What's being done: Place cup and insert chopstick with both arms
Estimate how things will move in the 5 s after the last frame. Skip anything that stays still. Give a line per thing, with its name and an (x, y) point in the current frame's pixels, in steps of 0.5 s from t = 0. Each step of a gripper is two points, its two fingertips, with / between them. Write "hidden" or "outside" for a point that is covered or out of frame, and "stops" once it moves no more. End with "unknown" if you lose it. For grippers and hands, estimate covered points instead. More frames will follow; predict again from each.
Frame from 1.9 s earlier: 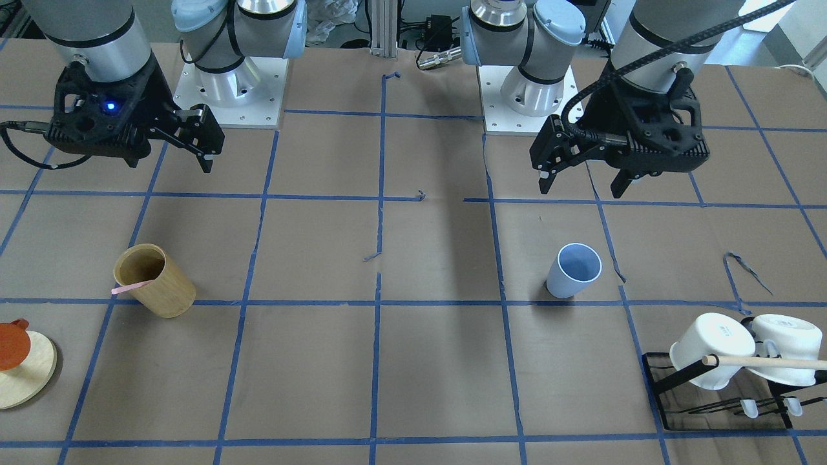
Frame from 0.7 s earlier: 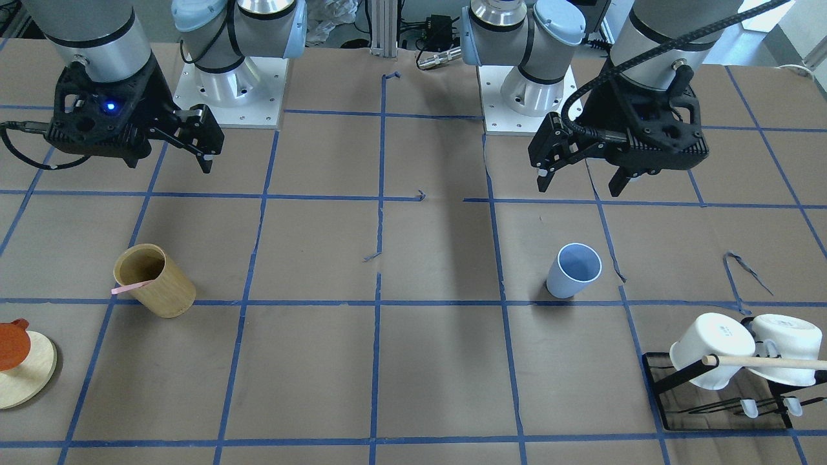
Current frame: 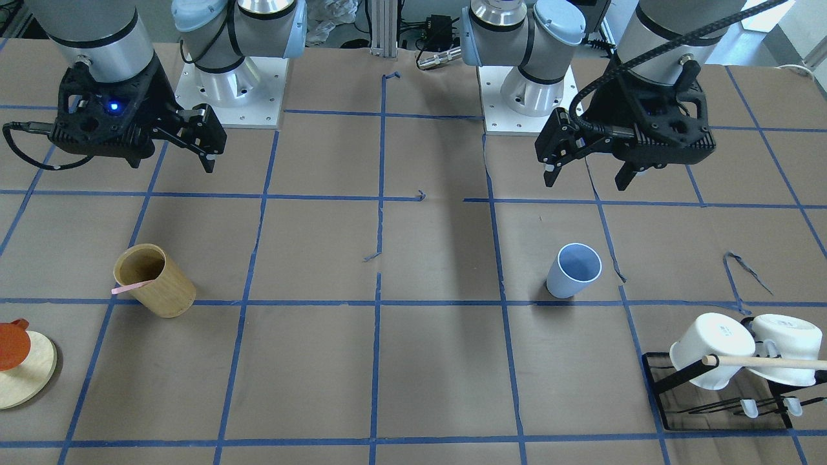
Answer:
light blue cup: (574, 270) (574, 270) (574, 270) (574, 270) (574, 270) (562, 272) (532, 278) (502, 284) (458, 307) (398, 348) (382, 352)
pink chopstick: (137, 285) (137, 285) (137, 285) (137, 285) (137, 285) (137, 285) (137, 285) (137, 285) (136, 285) (134, 284) (118, 285)
robot's left gripper: (617, 185)/(552, 183) (616, 185)/(552, 183) (636, 203)/(576, 204) (644, 232)/(594, 235) (627, 265)/(582, 267) (616, 265)/(573, 267) (596, 266)/(587, 267) (561, 266)/(559, 266) (474, 300)/(471, 300) (419, 345)/(417, 345) (408, 342)/(405, 342)
robot's right gripper: (209, 169)/(142, 164) (209, 169)/(142, 164) (208, 170)/(141, 165) (197, 191)/(128, 185) (172, 228)/(103, 223) (162, 269)/(95, 268) (152, 283)/(103, 283) (140, 290)/(107, 290) (125, 291)/(117, 291) (116, 290)/(109, 290) (94, 294)/(88, 294)

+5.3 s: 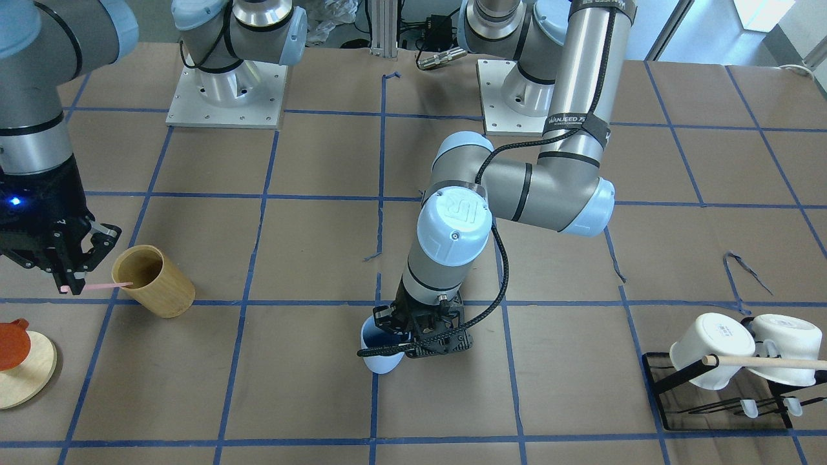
pink chopstick: (103, 285) (103, 277) (144, 270) (213, 275) (274, 292) (336, 310) (363, 329) (356, 349) (352, 364) (354, 359) (355, 354)
robot's left gripper: (410, 335)/(407, 336) (433, 320)/(403, 324) (551, 264)/(492, 261) (616, 203)/(555, 201) (621, 199)/(561, 201) (615, 198)/(554, 201) (612, 197)/(551, 200) (611, 196)/(551, 198) (609, 198)/(549, 200) (601, 197)/(540, 199) (599, 196)/(538, 198)
robot's right gripper: (78, 292)/(71, 292) (72, 280)/(65, 280) (87, 262)/(79, 262) (215, 270)/(208, 270) (331, 274)/(324, 275) (357, 298)/(350, 299) (362, 309)/(355, 309) (363, 313)/(356, 313) (385, 308)/(332, 313) (329, 291)/(254, 293) (225, 222)/(155, 221)

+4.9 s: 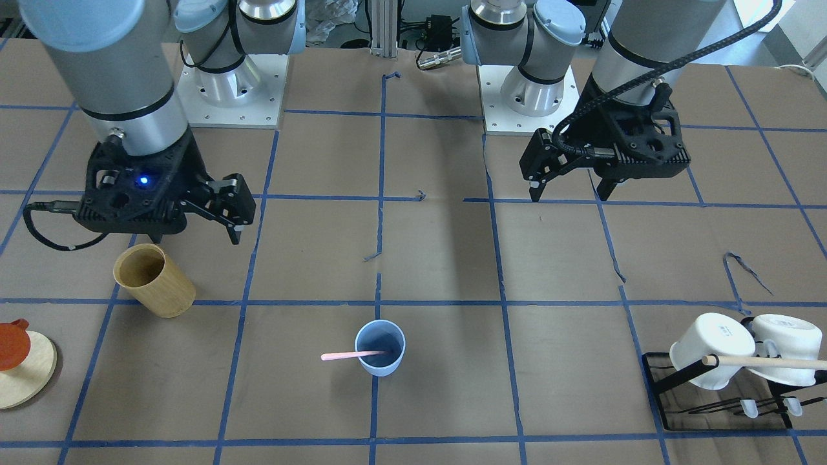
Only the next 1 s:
robot's right gripper: (236, 239)/(165, 237) (218, 164)/(151, 163) (229, 152)/(164, 155)

